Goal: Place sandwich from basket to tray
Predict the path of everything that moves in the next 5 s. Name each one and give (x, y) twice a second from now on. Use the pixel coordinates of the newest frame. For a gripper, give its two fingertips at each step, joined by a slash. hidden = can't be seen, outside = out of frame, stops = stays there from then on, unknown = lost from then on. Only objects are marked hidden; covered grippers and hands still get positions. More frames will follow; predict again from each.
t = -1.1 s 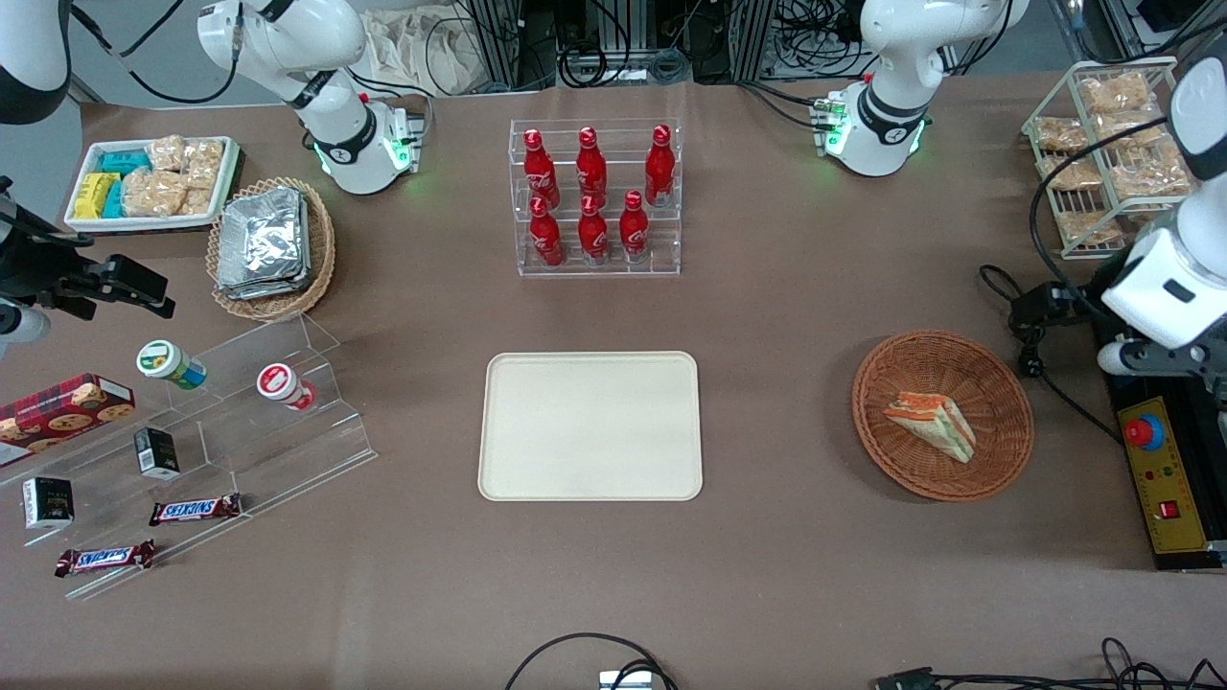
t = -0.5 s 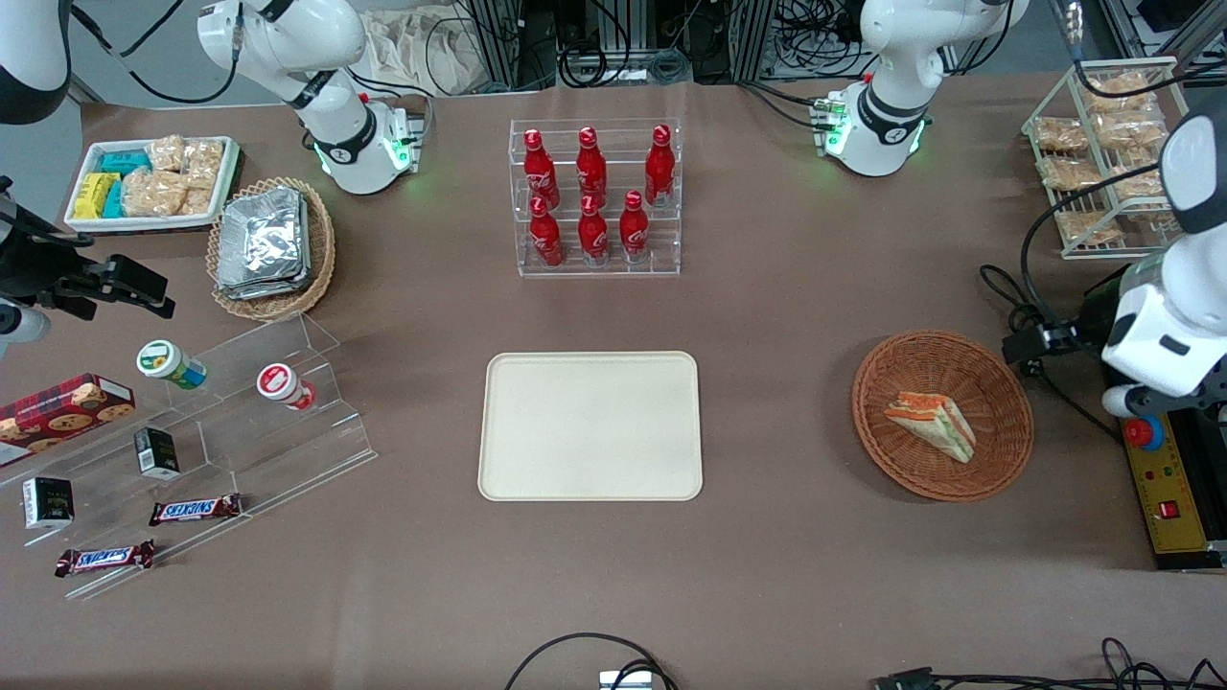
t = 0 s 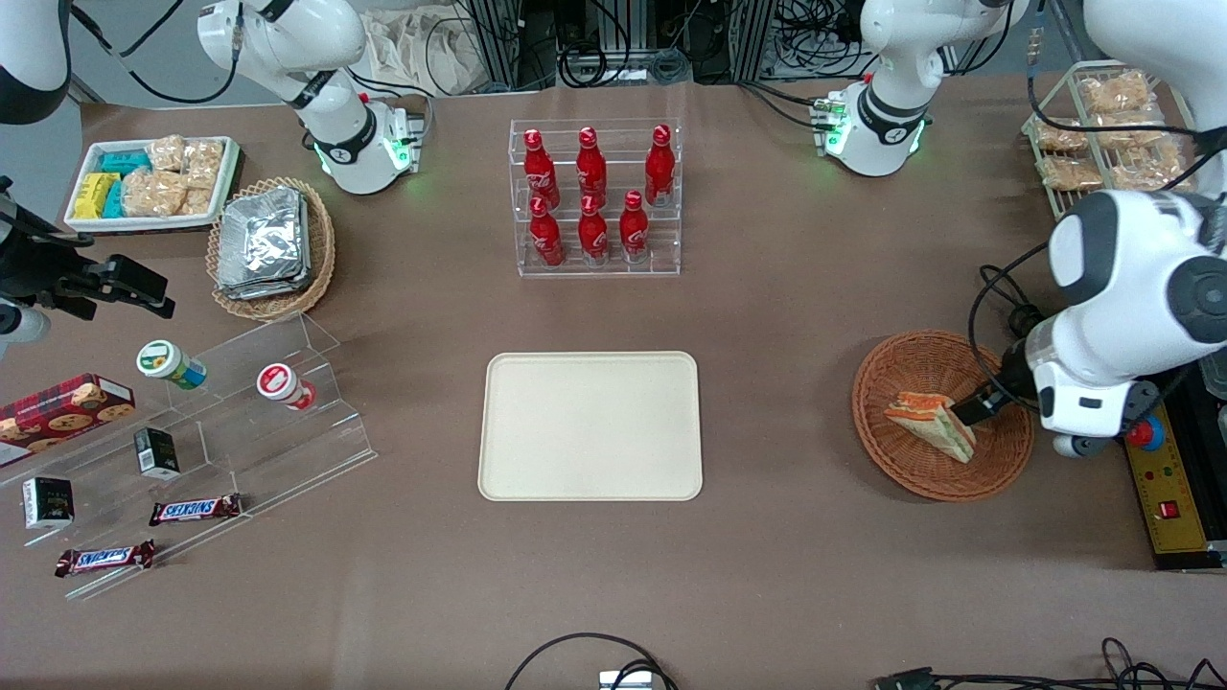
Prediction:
wrapped triangular sandwich: (932, 424) (932, 424) (932, 424) (932, 424) (902, 414) (833, 391) (771, 370) hidden hidden hidden hidden
gripper: (959, 410)/(1005, 374) (948, 425)/(976, 381) (938, 429)/(963, 383) (927, 432)/(950, 388) (941, 424)/(956, 404) (943, 379)/(951, 373) (762, 356)/(772, 355) (676, 393)/(684, 393) (666, 399)/(673, 400) (659, 401)/(696, 403) (697, 403)/(756, 402)

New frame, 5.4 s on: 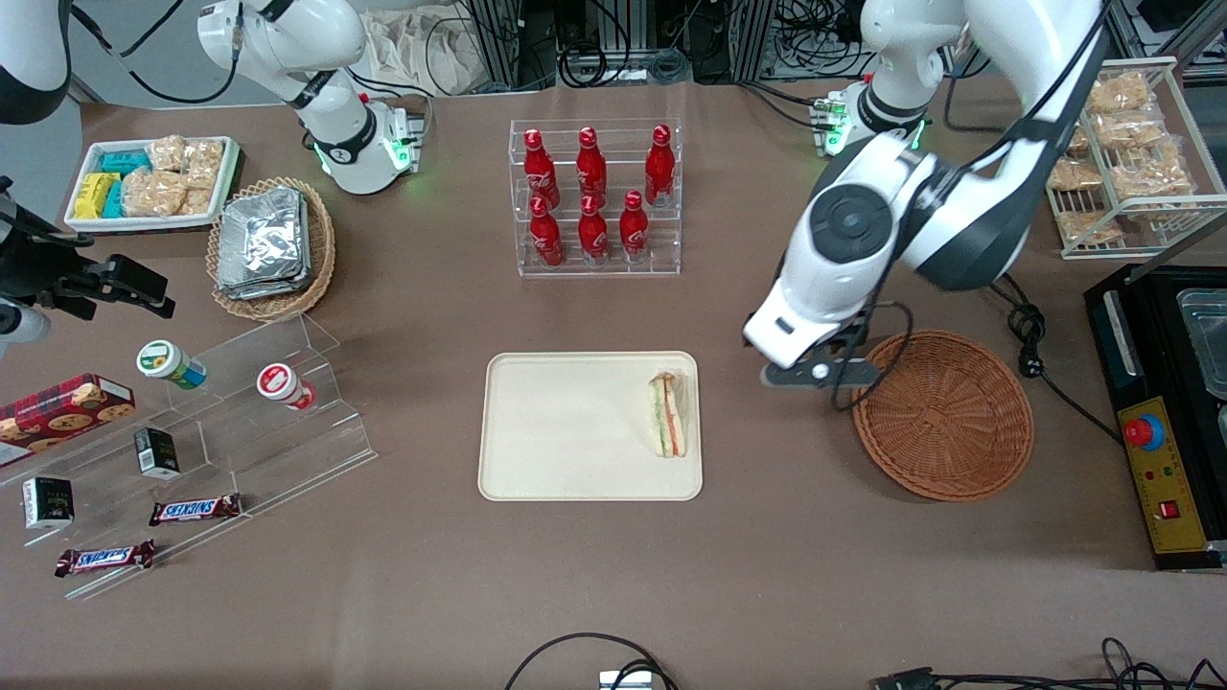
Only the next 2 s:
gripper: (766, 349)/(830, 348) (924, 342)/(993, 324) (996, 339)/(1065, 312) (1014, 326)/(1078, 290) (1019, 318)/(1085, 285)

